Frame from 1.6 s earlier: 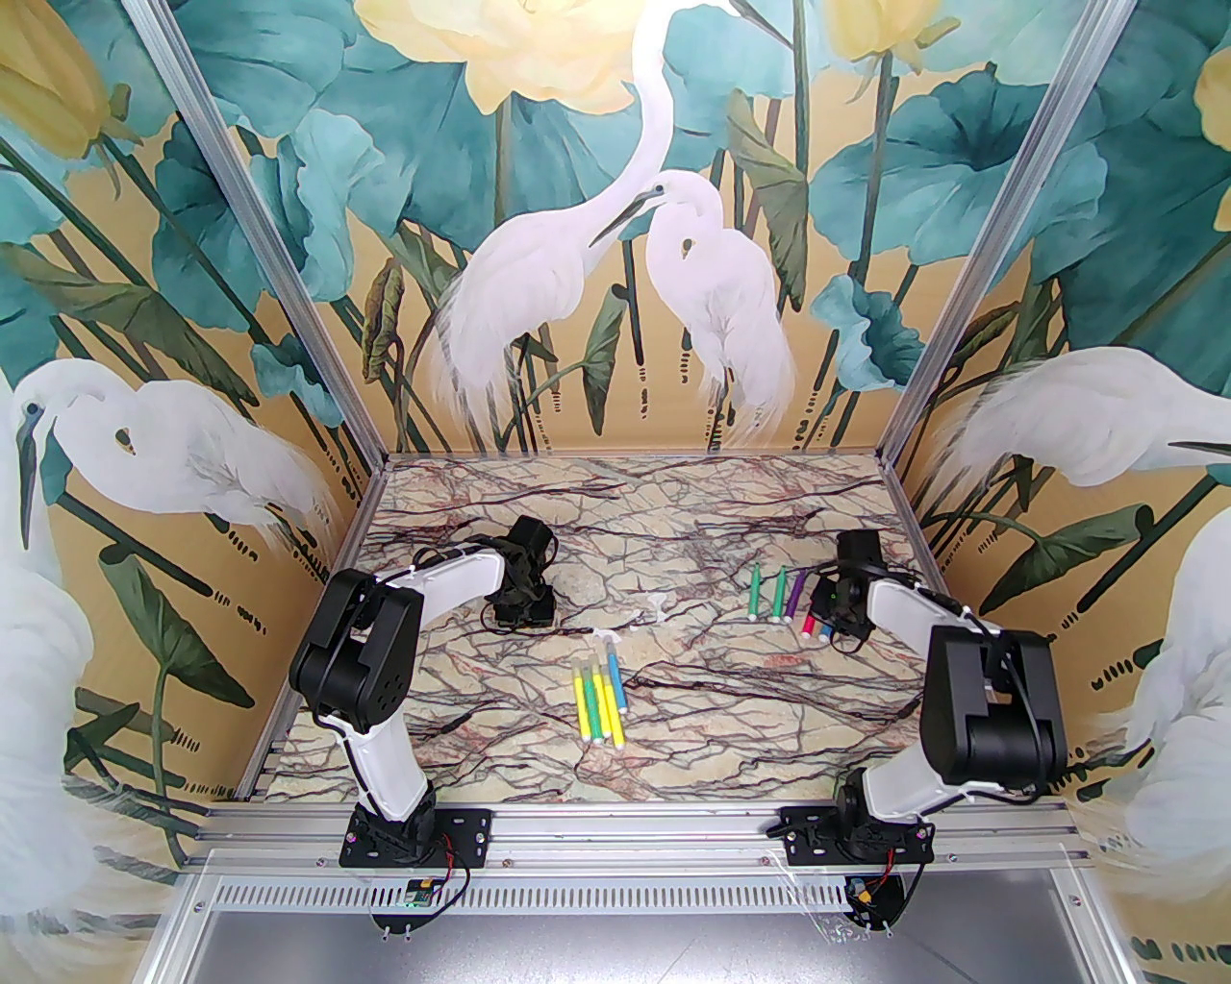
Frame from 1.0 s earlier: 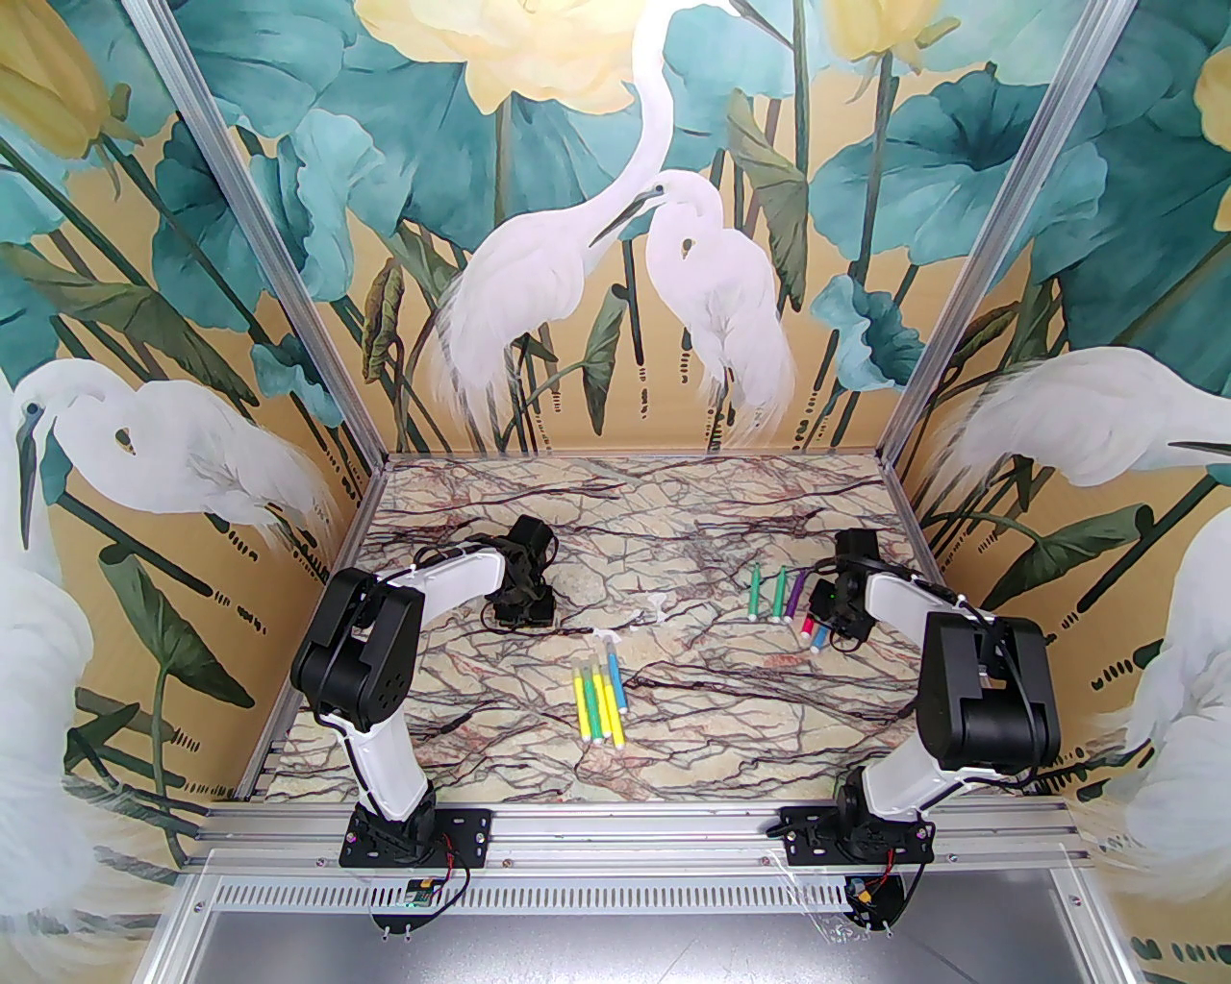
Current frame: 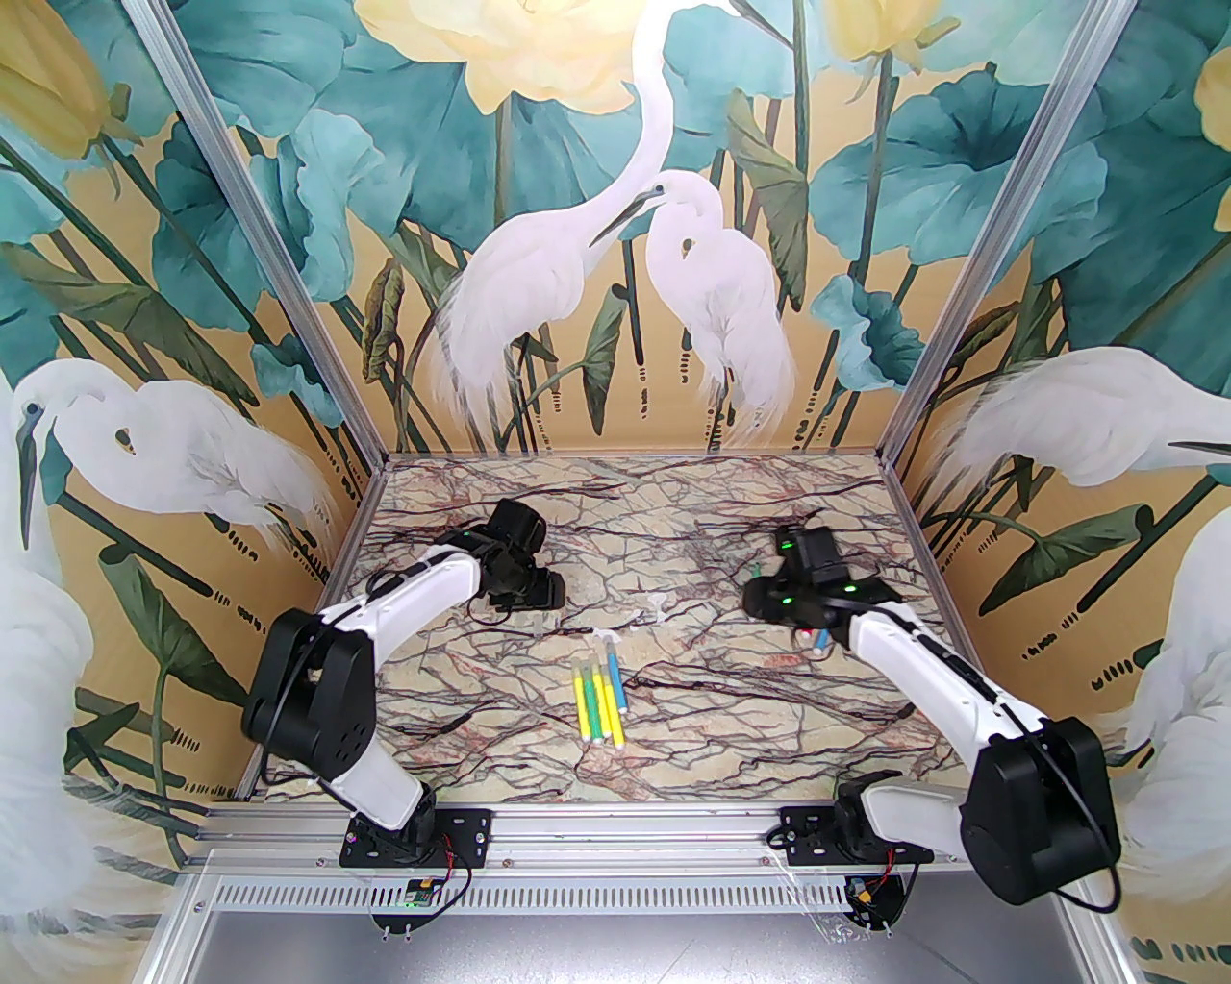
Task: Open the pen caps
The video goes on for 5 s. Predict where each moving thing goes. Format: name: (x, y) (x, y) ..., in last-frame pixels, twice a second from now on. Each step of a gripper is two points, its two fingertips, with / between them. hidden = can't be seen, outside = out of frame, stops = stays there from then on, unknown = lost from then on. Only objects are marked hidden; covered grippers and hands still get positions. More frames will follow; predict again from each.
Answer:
blue highlighter pen: (615, 678) (615, 678) (615, 678) (616, 678) (620, 677) (624, 674) (627, 672) (627, 667) (615, 660) (603, 654) (598, 652)
clear pen cap: (610, 646) hidden hidden hidden hidden hidden hidden hidden hidden (581, 617) (581, 616)
left gripper: (550, 607)/(550, 594) (544, 619)/(544, 605) (539, 631)/(539, 616) (537, 635)/(537, 620) (539, 634)/(539, 619) (539, 634)/(539, 619) (544, 633)/(544, 617) (564, 625)/(564, 609) (572, 622)/(572, 607) (581, 620)/(581, 604) (586, 618)/(586, 603)
right gripper: (750, 609)/(762, 602) (690, 638)/(705, 632) (630, 667)/(648, 662) (607, 680)/(626, 676) (613, 681)/(629, 677) (619, 678)/(632, 673) (621, 676)/(633, 670) (621, 671)/(633, 665) (609, 665)/(621, 659) (597, 660)/(609, 654) (592, 657)/(604, 652)

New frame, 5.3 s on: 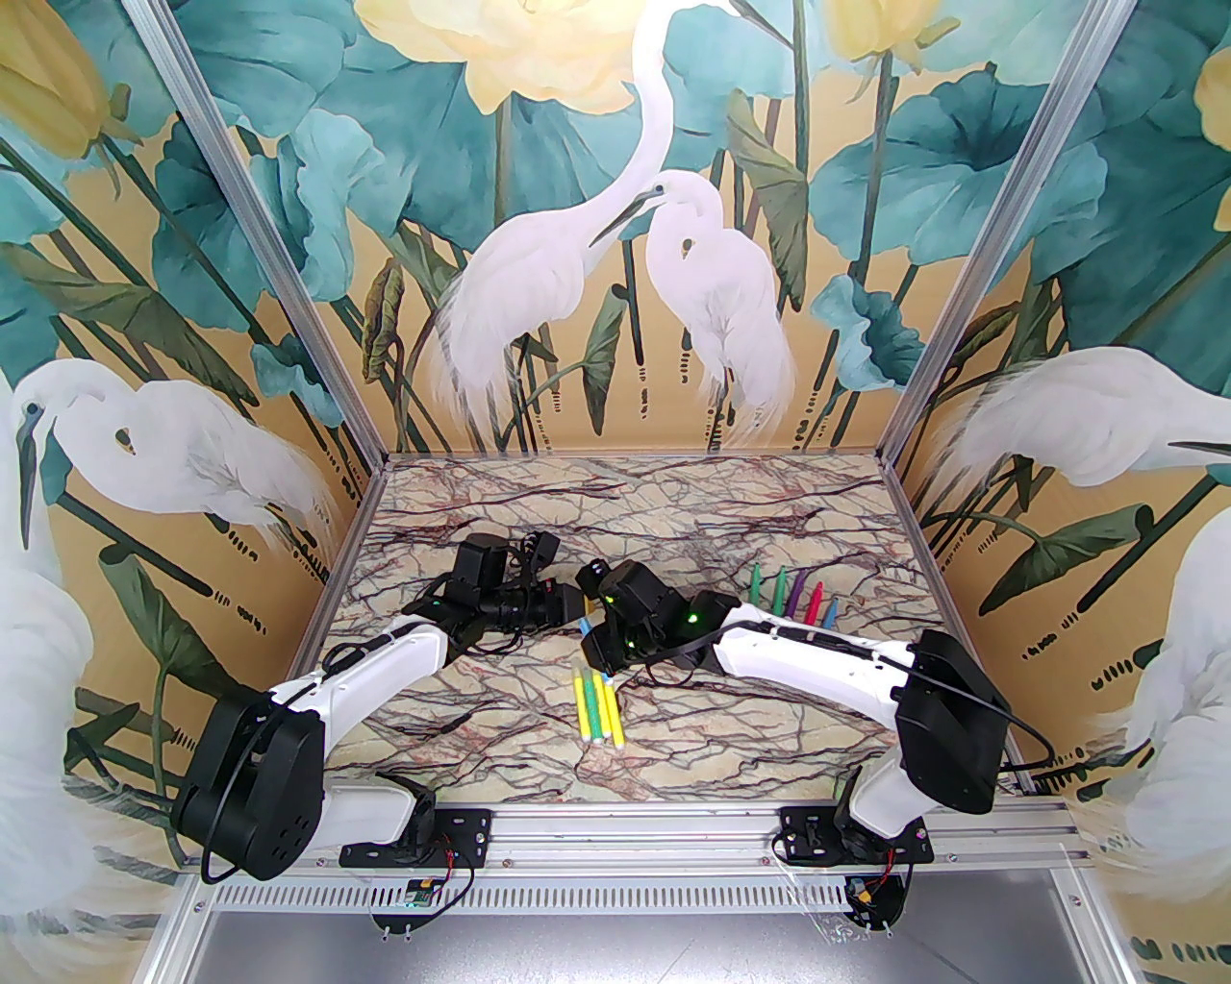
blue highlighter pen: (598, 652) (598, 650) (600, 646) (602, 643) (612, 639) (650, 632) (689, 624) (719, 619) hidden hidden hidden
clear pen cap: (581, 615) (581, 613) (582, 609) (584, 605) (582, 602) (570, 603) (558, 604) (548, 605) hidden hidden hidden
left gripper: (589, 617)/(589, 603) (589, 613)/(589, 605) (589, 609)/(589, 602) (590, 605)/(590, 599) (588, 602)/(588, 596) (573, 604)/(573, 598) (558, 606)/(558, 600) (546, 608)/(546, 602) (547, 610)/(547, 605) stops
right gripper: (592, 657)/(604, 652) (592, 655)/(604, 650) (595, 653)/(607, 648) (598, 651)/(609, 645) (608, 648)/(619, 642) (646, 640)/(657, 635) (683, 631)/(695, 628) (722, 625)/(734, 623) (764, 627)/(776, 626) (806, 628)/(818, 628) (831, 628)/(842, 630)

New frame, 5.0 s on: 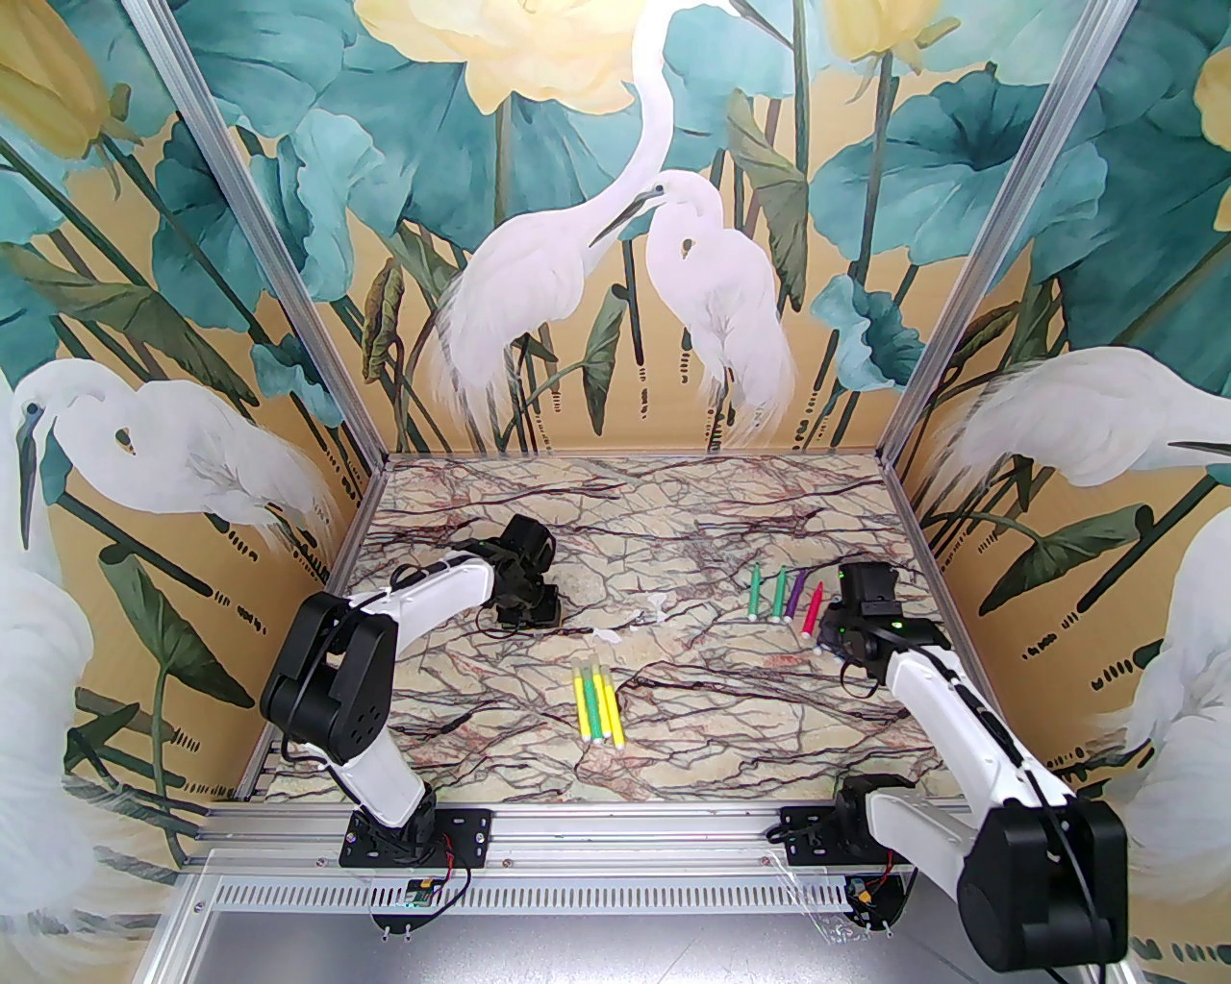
right gripper: (831, 628)/(842, 630) (848, 630)/(860, 634) (848, 632)/(860, 636) (842, 630)/(854, 636) (837, 630)/(850, 636) (833, 626)/(850, 634) (820, 613)/(837, 618) (762, 603)/(777, 598) (689, 630)/(703, 621) (635, 667)/(652, 661) (606, 694)/(623, 688)

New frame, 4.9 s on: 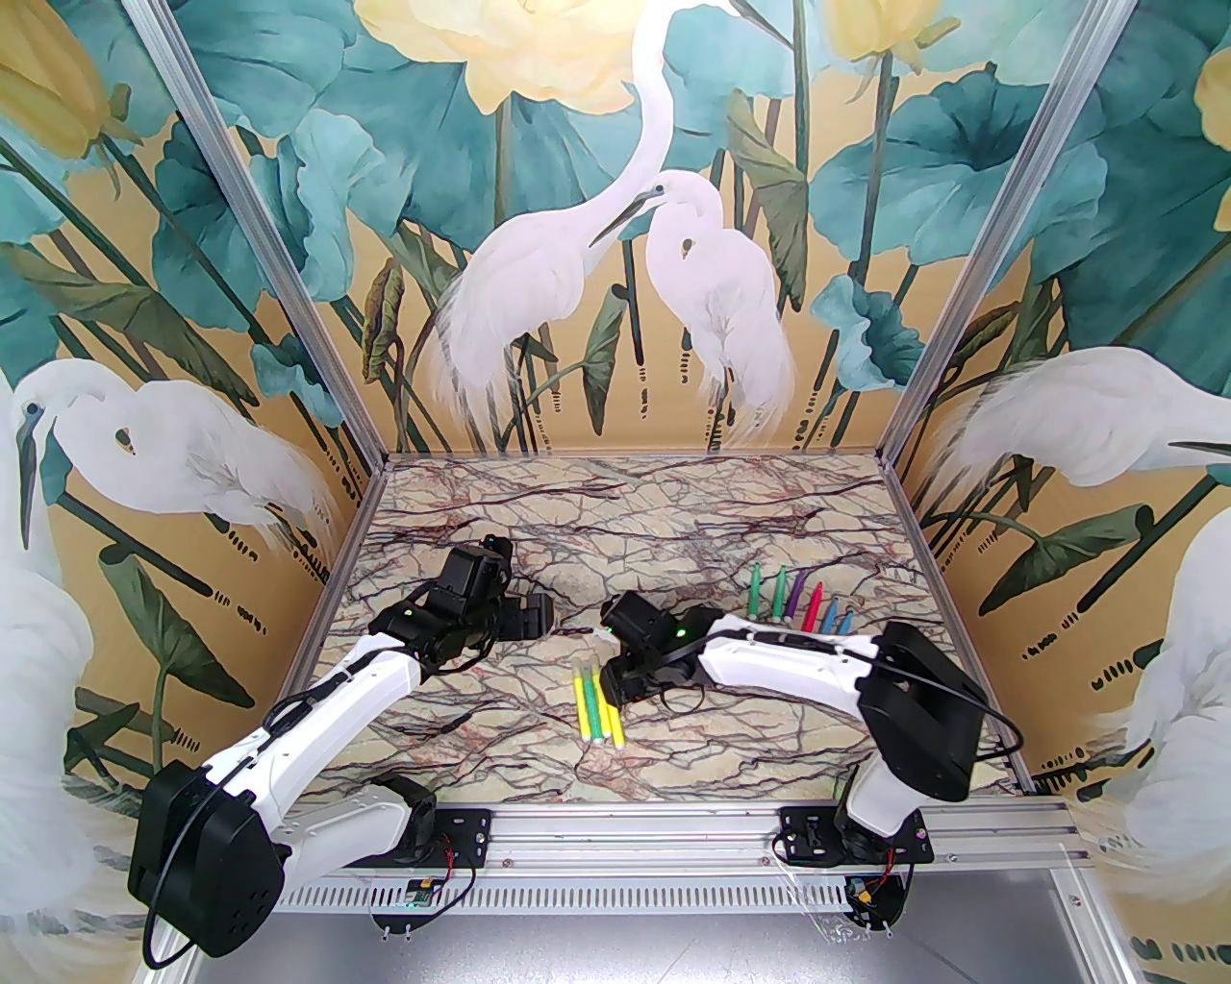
yellow highlighter pen: (612, 707) (612, 707) (614, 707) (619, 707) (624, 707) (627, 705) (633, 696) (640, 686) (647, 668) (644, 655) (637, 646)
left gripper: (550, 625)/(550, 609) (549, 626)/(549, 610) (548, 627)/(548, 611) (548, 627)/(548, 611) (548, 627)/(548, 611) (550, 626)/(550, 611) (557, 623)/(557, 608) (564, 621)/(564, 605) (586, 616)/(586, 601) (604, 611)/(604, 596) (617, 605)/(617, 594)
right gripper: (606, 692)/(623, 686) (605, 702)/(622, 697) (606, 708)/(623, 703) (611, 709)/(627, 703) (617, 709)/(630, 705) (621, 707)/(632, 704) (628, 699)/(639, 695) (635, 690)/(646, 686) (641, 672)/(652, 668) (639, 661)/(651, 656) (633, 653)/(644, 648)

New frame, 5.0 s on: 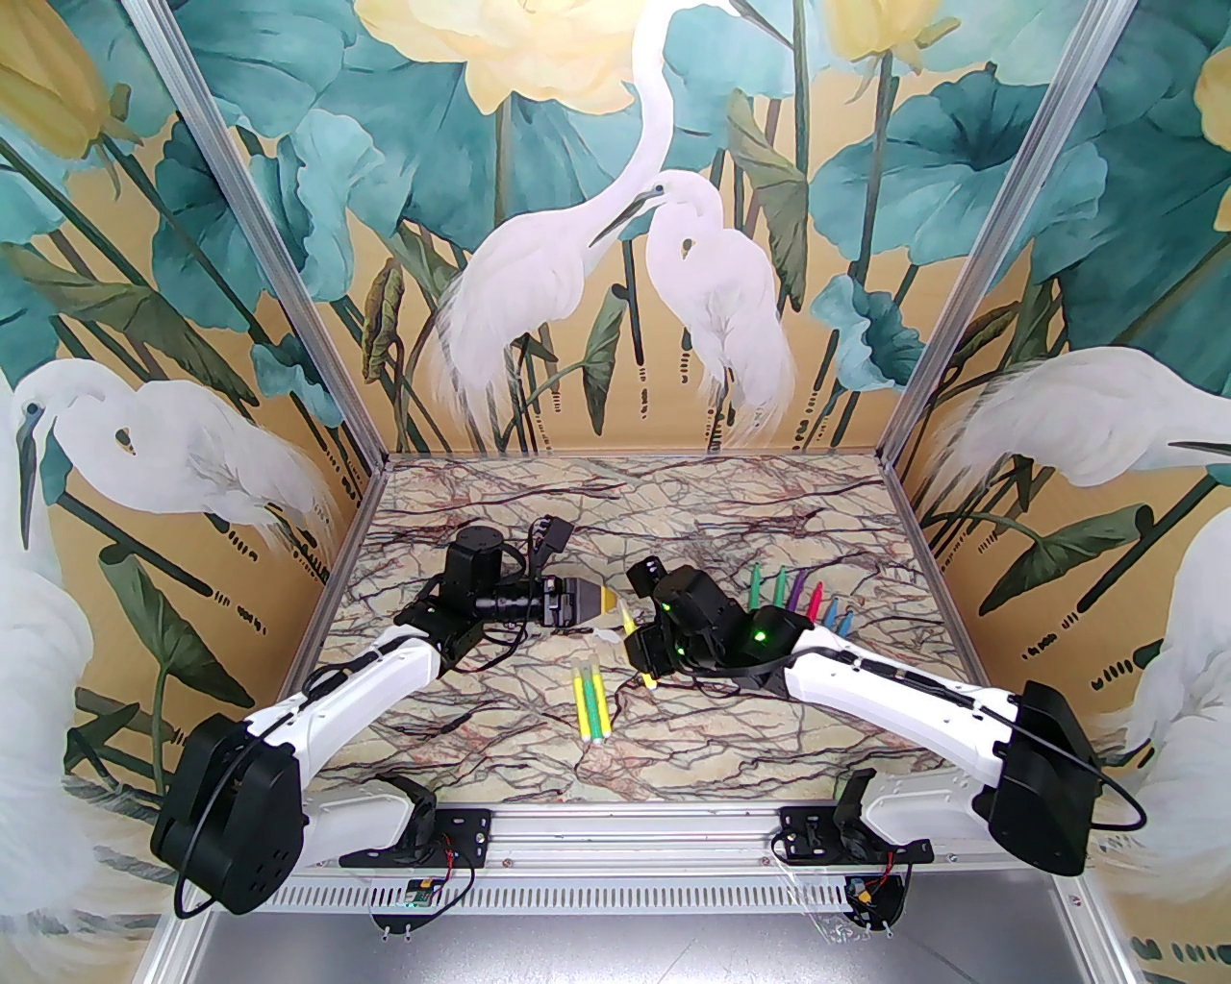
clear pen cap: (623, 607) (615, 603) (614, 603) (606, 603) (606, 603) (606, 600) (606, 597) (607, 594) (609, 592) stops

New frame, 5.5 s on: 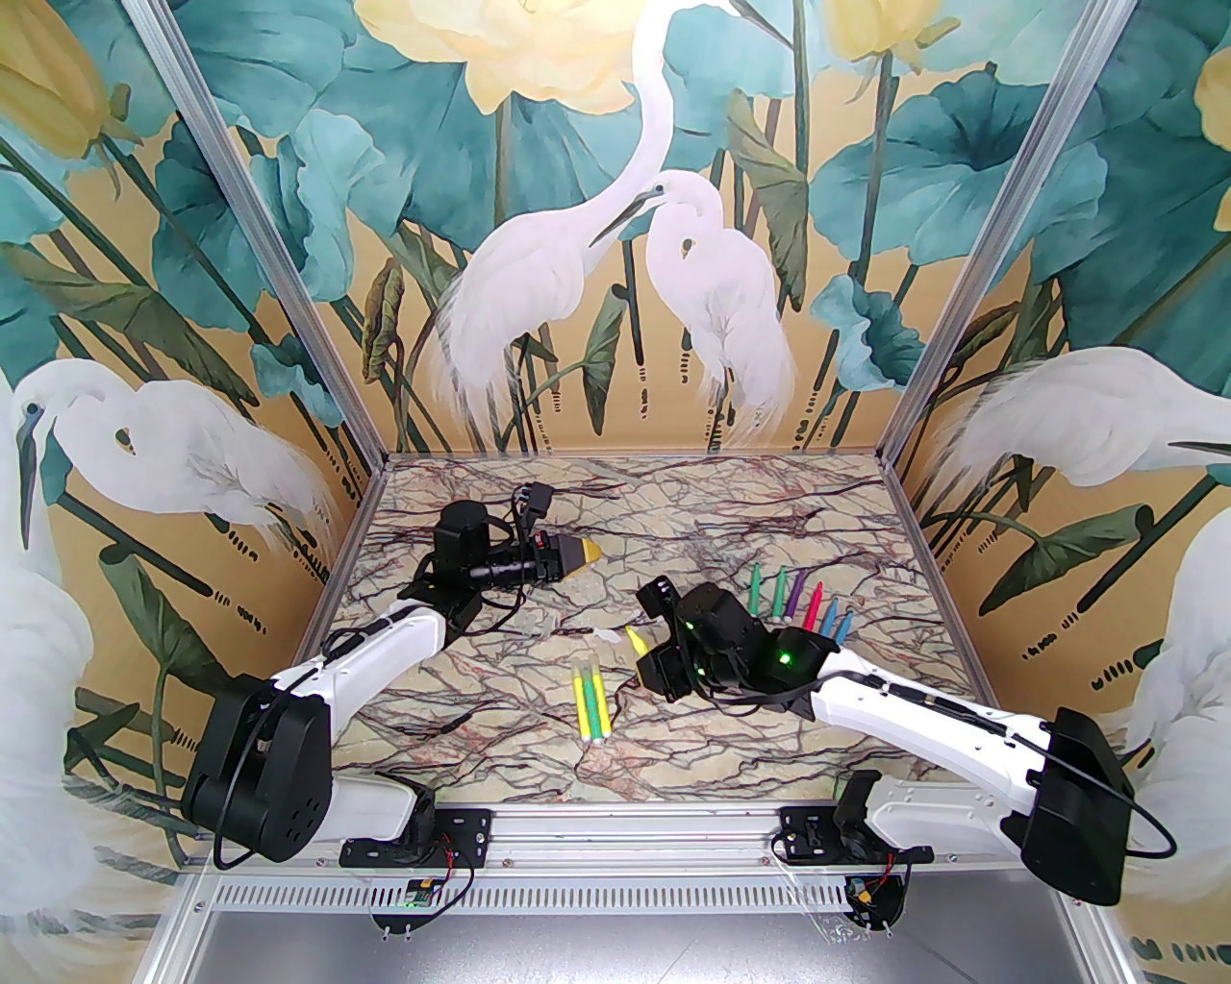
yellow highlighter pen: (650, 663) (712, 640) (778, 630) (829, 638) (850, 645) (858, 647) (861, 653) (857, 653) stops
clear pen cap: (592, 553) (577, 580) hidden hidden hidden hidden hidden hidden hidden hidden (558, 630)
left gripper: (600, 555)/(600, 550) (580, 582)/(580, 576) (568, 606)/(568, 600) (562, 621)/(562, 615) (560, 624)/(560, 618) (561, 623)/(561, 617) (562, 624)/(562, 618) (561, 628)/(562, 620) (560, 632)/(562, 621) (561, 622)/(563, 610) (562, 615)/(564, 602)
right gripper: (646, 671)/(658, 665) (707, 646)/(718, 643) (772, 634)/(784, 634) (823, 639)/(835, 642) (844, 644)/(855, 648) (853, 644)/(864, 649) (856, 648)/(868, 654) (853, 647)/(865, 653) (851, 644)/(862, 650) stops

